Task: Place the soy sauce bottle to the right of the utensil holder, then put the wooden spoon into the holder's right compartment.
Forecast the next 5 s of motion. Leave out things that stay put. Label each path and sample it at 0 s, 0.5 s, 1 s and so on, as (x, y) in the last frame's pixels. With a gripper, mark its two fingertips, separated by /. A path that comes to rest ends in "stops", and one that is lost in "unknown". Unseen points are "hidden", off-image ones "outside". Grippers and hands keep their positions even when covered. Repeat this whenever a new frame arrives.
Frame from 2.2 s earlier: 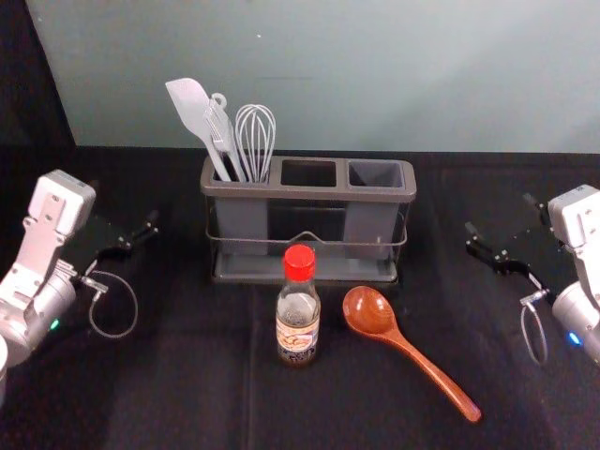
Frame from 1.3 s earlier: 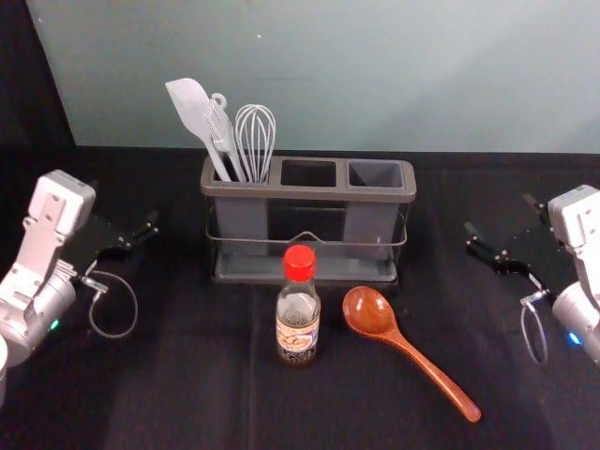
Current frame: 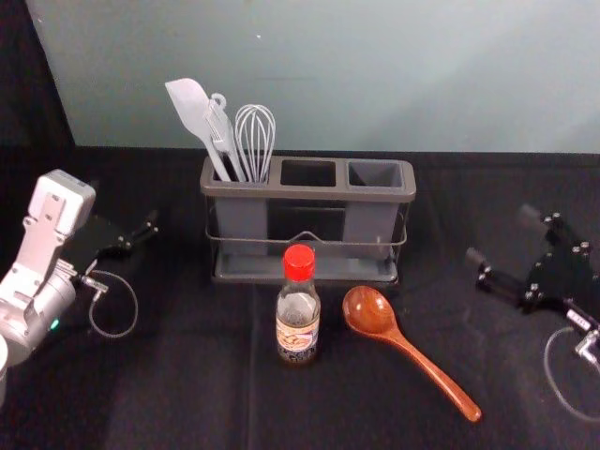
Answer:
soy sauce bottle with red cap: (298, 308) (298, 308) (298, 308) (298, 308) (298, 308) (298, 308) (299, 307) (305, 298) (327, 284) (399, 267) (471, 250)
robot's right gripper: (468, 259)/(518, 216) (397, 311)/(432, 256) (333, 302)/(363, 247) (300, 298)/(329, 243) (277, 291)/(307, 238) (278, 289)/(307, 239) (285, 277)/(300, 249) (289, 270)/(301, 249) (314, 253)/(326, 230) (412, 233)/(427, 212) (472, 215)/(487, 198)

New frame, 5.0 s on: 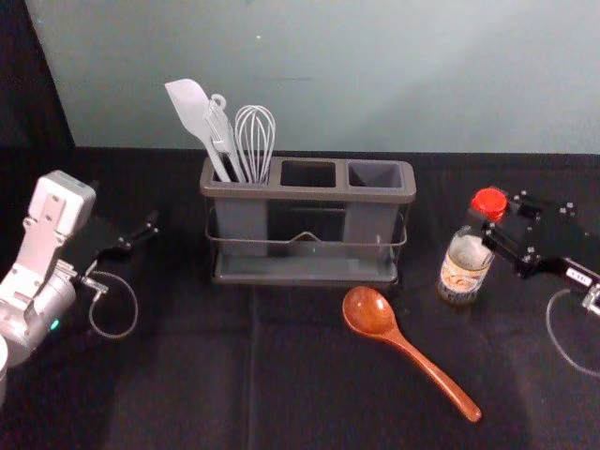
soy sauce bottle with red cap: (471, 250) (465, 234) (454, 222) (441, 218) stops
robot's right gripper: (472, 215)/(487, 198) (474, 194)/(490, 178) (453, 188)/(468, 173) (439, 183)/(454, 169) (437, 187)/(452, 173) (440, 187)/(455, 173) (441, 187)/(456, 174) (434, 194)/(462, 168) (430, 199)/(469, 164) (436, 193)/(475, 157) (455, 182)/(497, 140)

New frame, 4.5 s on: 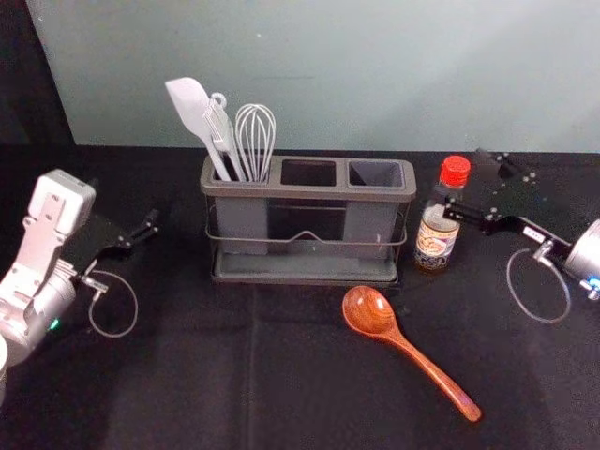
robot's right gripper: (436, 193)/(475, 157) (455, 182)/(497, 140) (423, 242)/(458, 188) (388, 327)/(418, 279) (377, 338)/(407, 293) (358, 344)/(388, 299) (355, 341)/(385, 297) (356, 339)/(386, 296) (354, 342)/(384, 299) stops

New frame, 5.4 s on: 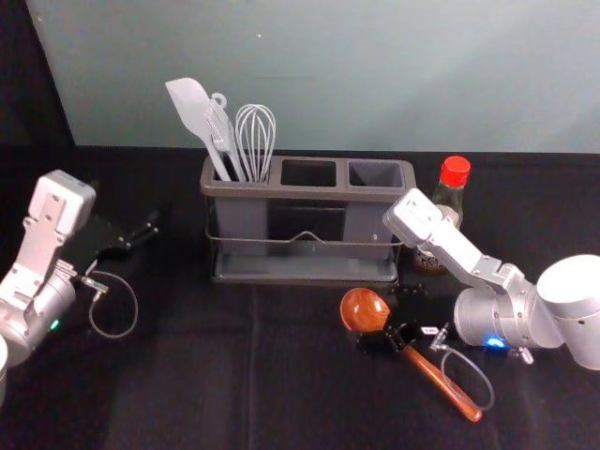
wooden spoon: (398, 343) (396, 340) (389, 292) (392, 215) (387, 141) (383, 92) (379, 66) (369, 62) (363, 69) (362, 90) (362, 112)
robot's right gripper: (353, 339)/(378, 302) (350, 336)/(375, 298) (341, 284)/(369, 242) (352, 198)/(386, 155) (348, 122)/(389, 76) (343, 62)/(387, 25) (346, 32)/outside (332, 35)/(374, 4) (324, 42)/(366, 12) (318, 70)/(358, 41) (329, 91)/(367, 61)

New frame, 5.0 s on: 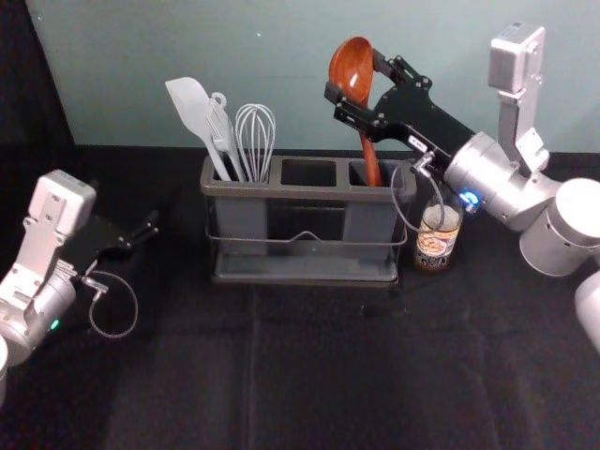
wooden spoon: (362, 112) (365, 127) (367, 138) (363, 156) (364, 160) (368, 166) (365, 167) stops
robot's right gripper: (329, 91)/(367, 61) (335, 106)/(374, 77) (341, 119)/(379, 89) (339, 137)/(376, 107) (340, 141)/(377, 112) (337, 143)/(380, 109) (337, 144)/(381, 109) (342, 133)/(388, 96) (363, 135)/(411, 100) (403, 188)/(455, 156) (423, 235)/(481, 209)

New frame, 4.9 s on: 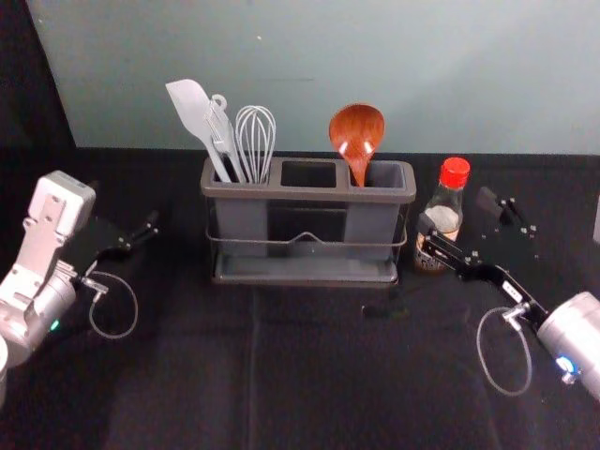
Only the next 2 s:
robot's right gripper: (421, 224)/(479, 197) (434, 257)/(494, 233) (442, 255)/(500, 237) (436, 263)/(491, 245) (436, 262)/(493, 244)

